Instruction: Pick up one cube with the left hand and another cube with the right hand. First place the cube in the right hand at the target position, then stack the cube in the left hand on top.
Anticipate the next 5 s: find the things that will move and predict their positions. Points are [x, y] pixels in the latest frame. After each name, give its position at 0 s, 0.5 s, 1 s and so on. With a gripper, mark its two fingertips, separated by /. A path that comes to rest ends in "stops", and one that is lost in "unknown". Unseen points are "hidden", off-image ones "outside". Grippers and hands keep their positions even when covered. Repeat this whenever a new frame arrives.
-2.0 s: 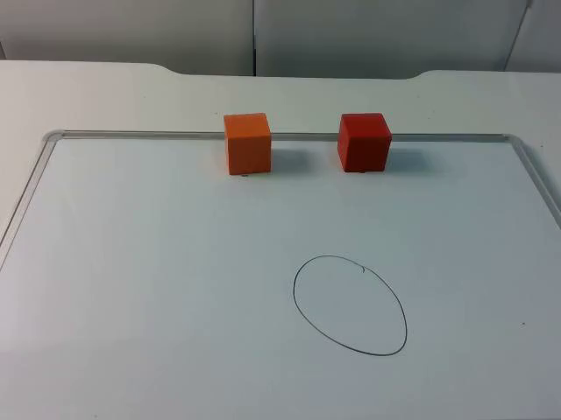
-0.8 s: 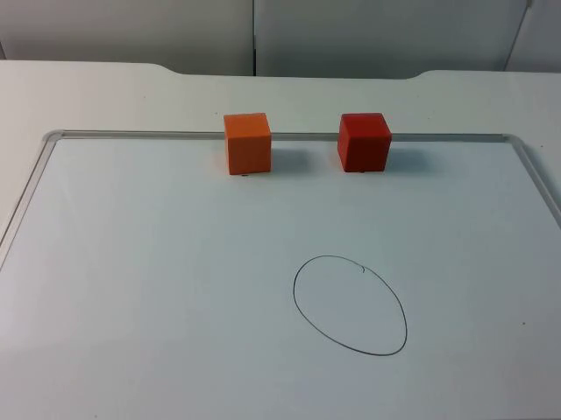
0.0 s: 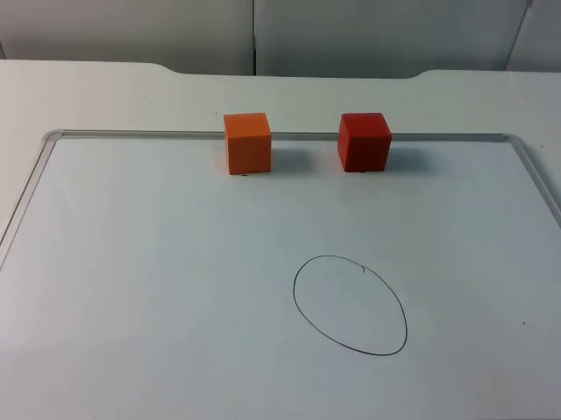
red cube: [364, 142] [364, 142] [364, 142] [364, 142] [364, 142] [364, 142] [368, 141] [374, 111] hidden hidden hidden
right gripper: outside [366, 27]/[473, 34] [336, 77]/[430, 85] [325, 111]/[415, 115] [332, 128]/[416, 133] [334, 146]/[406, 151] [342, 147]/[397, 150] [350, 120]/[400, 122] outside outside outside

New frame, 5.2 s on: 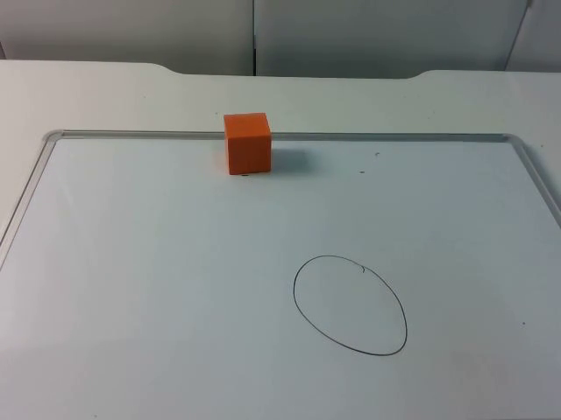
left gripper: outside outside outside outside outside outside outside outside [199, 104]/[291, 98] [210, 138]/[298, 133] [214, 150]/[295, 147]

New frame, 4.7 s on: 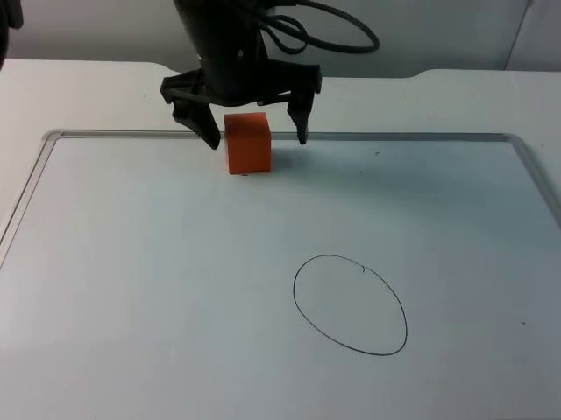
orange cube: [248, 144] [250, 143] [244, 120] hidden hidden hidden hidden hidden hidden hidden hidden
red cube: hidden hidden hidden hidden hidden hidden [491, 114] [437, 178] [382, 241] [360, 267] [359, 268]
left gripper: [215, 148]/[302, 144] [214, 152]/[291, 149] [217, 129]/[272, 131] outside outside outside outside outside outside outside outside
right gripper: outside outside outside outside outside outside [471, 131]/[517, 97] [417, 196]/[461, 163] [363, 260]/[405, 230] [342, 287]/[383, 258] [341, 288]/[382, 260]

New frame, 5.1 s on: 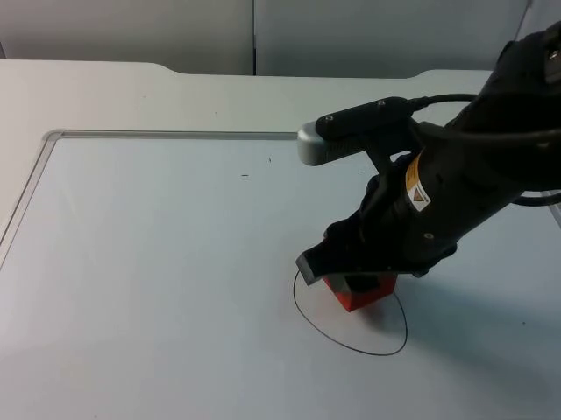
orange cube: hidden hidden hidden hidden hidden [2, 142] [245, 105] [287, 148] [330, 192] [364, 229] [361, 240]
red cube: [359, 269] [360, 278] [361, 285] stops
left gripper: outside outside outside outside outside outside [219, 94]/[273, 128] [265, 137]/[312, 173] [310, 180]/[351, 218] [346, 217]/[380, 257] [343, 229]/[375, 270]
right gripper: [341, 289]/[382, 260] [343, 298]/[384, 270] [345, 306]/[385, 276] [334, 309]/[401, 269] [326, 286]/[415, 242] outside outside outside outside outside outside

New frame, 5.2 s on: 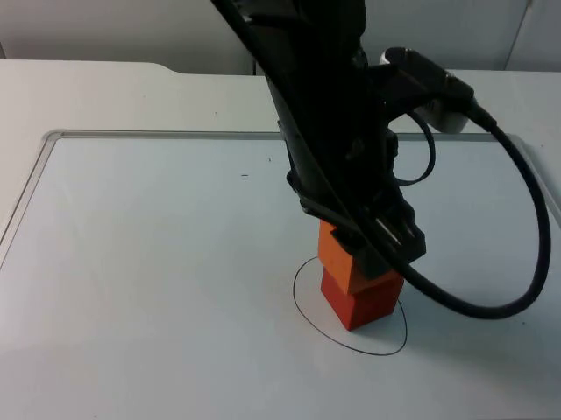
left gripper: [342, 234]/[373, 276] [345, 236]/[377, 277] [340, 232]/[385, 281] [329, 224]/[396, 288] outside outside outside outside outside outside outside

